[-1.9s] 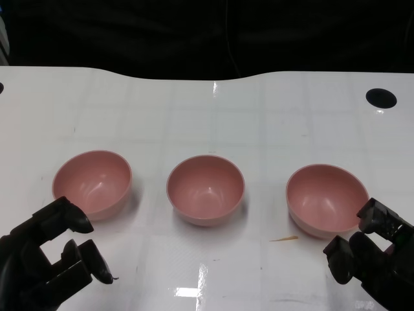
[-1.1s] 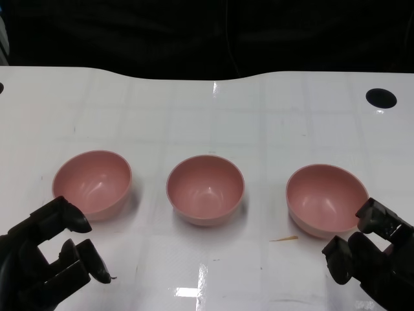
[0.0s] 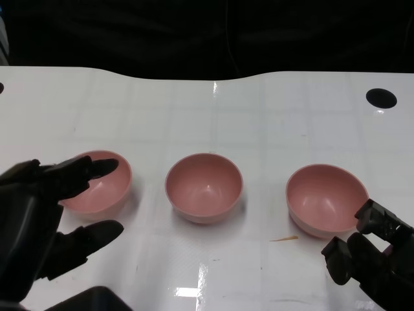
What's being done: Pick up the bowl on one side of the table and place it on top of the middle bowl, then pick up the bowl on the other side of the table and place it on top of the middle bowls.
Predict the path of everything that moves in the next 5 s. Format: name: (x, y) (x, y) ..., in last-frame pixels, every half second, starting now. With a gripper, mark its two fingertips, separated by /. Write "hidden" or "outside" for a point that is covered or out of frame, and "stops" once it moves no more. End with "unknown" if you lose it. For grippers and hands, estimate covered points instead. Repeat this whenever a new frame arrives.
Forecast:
pink bowl: (92, 185) (92, 185) (92, 185) (92, 185) (92, 184) (96, 176) (104, 161) (126, 134) (166, 115) (192, 129) (196, 148)
left gripper: (122, 227)/(117, 163) (116, 233)/(118, 161) (119, 234)/(120, 177) (114, 230)/(119, 182) (110, 228)/(118, 190) (111, 223)/(116, 189) (113, 206)/(116, 170) (124, 180)/(130, 142) (150, 158)/(169, 120) (173, 164)/(195, 136) (178, 177)/(200, 155)
right gripper: (360, 230)/(340, 284) (359, 231)/(340, 284) (357, 230)/(338, 283) (357, 230)/(338, 283) (357, 230)/(338, 283) (356, 231)/(338, 284) (356, 231)/(338, 284) (356, 232)/(337, 284) (350, 234)/(333, 287) (343, 237)/(324, 289) (339, 238)/(320, 291)

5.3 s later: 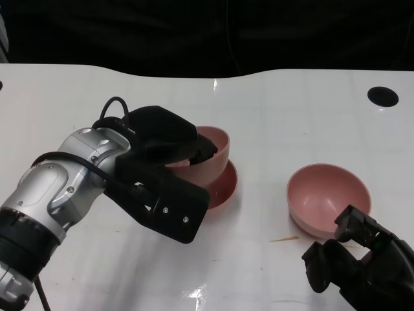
pink bowl: (193, 157) (197, 164) (202, 171) (206, 179) (201, 178) stops
left gripper: (175, 182)/(200, 163) (177, 186)/(203, 169) (180, 190)/(205, 176) (182, 194)/(208, 182) (185, 207)/(218, 179) (193, 220)/(229, 169) (192, 211)/(220, 164) (157, 225)/(180, 198) (115, 265)/(136, 262) (96, 284)/(111, 307) (101, 277)/(108, 310)
right gripper: (338, 238)/(319, 292) (336, 239)/(317, 292) (334, 239)/(314, 292) (332, 239)/(312, 292) (337, 240)/(316, 293) (341, 240)/(321, 292) (343, 239)/(323, 290) (344, 238)/(324, 289) (347, 237)/(329, 282) (346, 236)/(324, 261) (334, 246)/(307, 219)

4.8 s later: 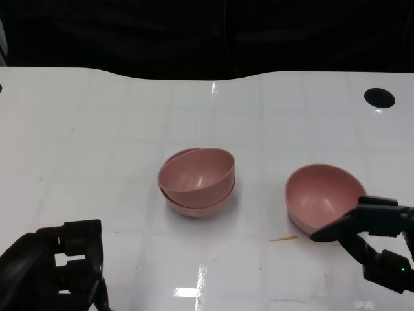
pink bowl: (327, 201) (327, 201) (327, 201) (328, 198) (329, 194) (332, 185) (325, 182) (310, 173) (298, 159) (263, 129) (235, 124)
left gripper: (99, 277)/(107, 310) (104, 277)/(109, 310) (107, 276)/(111, 310) (110, 275)/(113, 310) (113, 274)/(115, 310) (115, 275)/(115, 310) (118, 275)/(117, 310) (121, 274)/(119, 310) (122, 272)/(122, 310) (126, 270)/(125, 309) (128, 271)/(127, 309)
right gripper: (339, 236)/(311, 238) (326, 260)/(301, 191) (319, 264)/(294, 202) (319, 259)/(297, 202) (319, 254)/(300, 202) (320, 239)/(306, 194) (318, 225)/(317, 202) (308, 217)/(306, 193) (299, 204)/(296, 179) (272, 178)/(266, 156) (252, 174)/(243, 155)

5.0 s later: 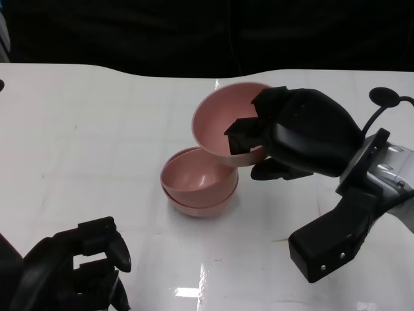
pink bowl: (235, 124) (218, 138) (208, 150) (208, 160) (208, 162) (206, 162) (203, 162) (199, 165) (197, 167) stops
left gripper: (128, 271)/(127, 309) (127, 271)/(125, 309) (128, 272)/(126, 309) (132, 274)/(131, 310) (136, 274)/(133, 310) (137, 275)/(134, 310) (139, 275)/(135, 310) (140, 275)/(137, 310) (143, 277)/(139, 310) stops
right gripper: (252, 174)/(243, 155) (238, 187)/(227, 169) (229, 199)/(215, 181) (225, 205)/(211, 187) (224, 206)/(210, 188) (221, 205)/(206, 188) (218, 204)/(203, 187) (213, 207)/(198, 189) (210, 209)/(193, 193) (208, 210)/(187, 192) (211, 208)/(180, 173)

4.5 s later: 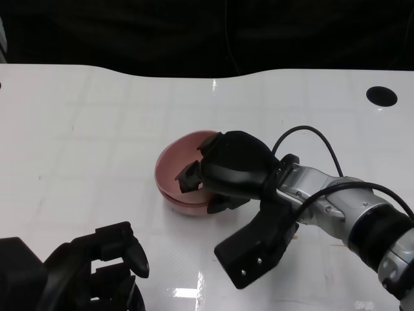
left gripper: (146, 277)/(142, 310) (145, 276)/(141, 310) (143, 275)/(140, 310) (141, 274)/(137, 310) (135, 273)/(131, 310) (128, 271)/(125, 309) (125, 272)/(122, 310) (123, 273)/(121, 310) (120, 272)/(118, 309) stops
right gripper: (208, 210)/(187, 192) (211, 208)/(180, 173) (214, 206)/(174, 154) (224, 205)/(179, 137) (250, 188)/(229, 144) (298, 231)/(283, 200) (321, 224)/(303, 246) (341, 228)/(317, 278) (354, 239)/(330, 287) (355, 247)/(334, 297) (354, 249)/(334, 300)

